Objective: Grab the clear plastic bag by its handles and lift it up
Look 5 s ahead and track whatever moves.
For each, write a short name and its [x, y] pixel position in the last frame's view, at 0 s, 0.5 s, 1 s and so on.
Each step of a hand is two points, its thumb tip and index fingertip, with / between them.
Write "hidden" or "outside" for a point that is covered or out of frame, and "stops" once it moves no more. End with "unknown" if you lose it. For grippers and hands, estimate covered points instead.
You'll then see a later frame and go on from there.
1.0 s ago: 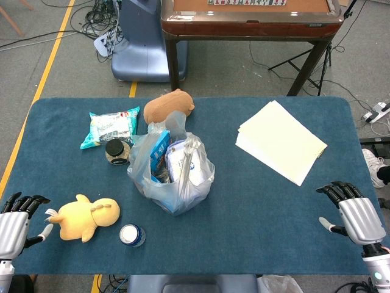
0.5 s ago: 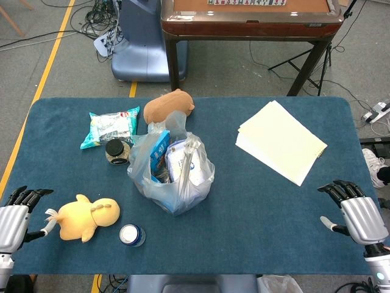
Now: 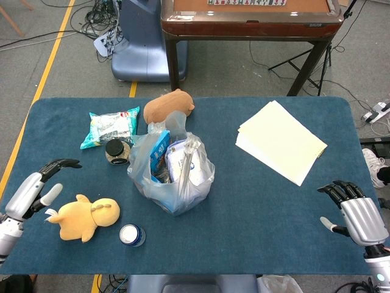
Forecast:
clear plastic bag with groceries: [172, 167] [172, 167] [171, 167] [173, 168] [175, 169] [174, 169] [177, 172] [177, 175] [180, 182] [183, 189] [185, 189]
left robot hand: [60, 186]/[81, 166] [103, 153]/[132, 143] [136, 138]/[160, 135] [150, 149]/[176, 148] [169, 161]/[195, 164] [178, 152]/[206, 163] [192, 148]/[216, 155] [197, 176]/[192, 187] [199, 188]/[169, 199] [190, 168]/[157, 185] [179, 152]/[146, 173]
right robot hand: [321, 218]/[318, 190] [324, 219]/[321, 190] [327, 219]/[324, 191] [328, 220]/[326, 191] [331, 221]/[329, 192] [333, 221]/[331, 192] stops

